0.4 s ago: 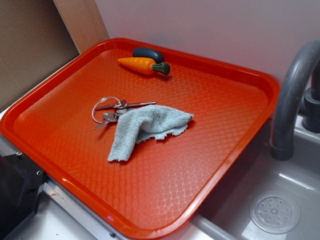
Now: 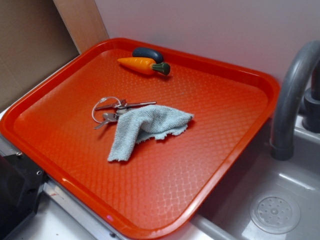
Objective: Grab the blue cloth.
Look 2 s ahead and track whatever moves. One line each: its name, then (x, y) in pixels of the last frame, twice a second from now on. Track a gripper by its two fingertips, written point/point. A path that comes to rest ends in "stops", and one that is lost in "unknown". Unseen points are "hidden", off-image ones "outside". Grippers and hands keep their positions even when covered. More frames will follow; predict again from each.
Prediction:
light blue cloth: (146, 128) (146, 128) (146, 128) (150, 126) (150, 119)
black robot gripper: outside (108, 116)/(92, 75) (129, 141)/(118, 103) (148, 145)/(141, 121) (147, 130)/(143, 119)

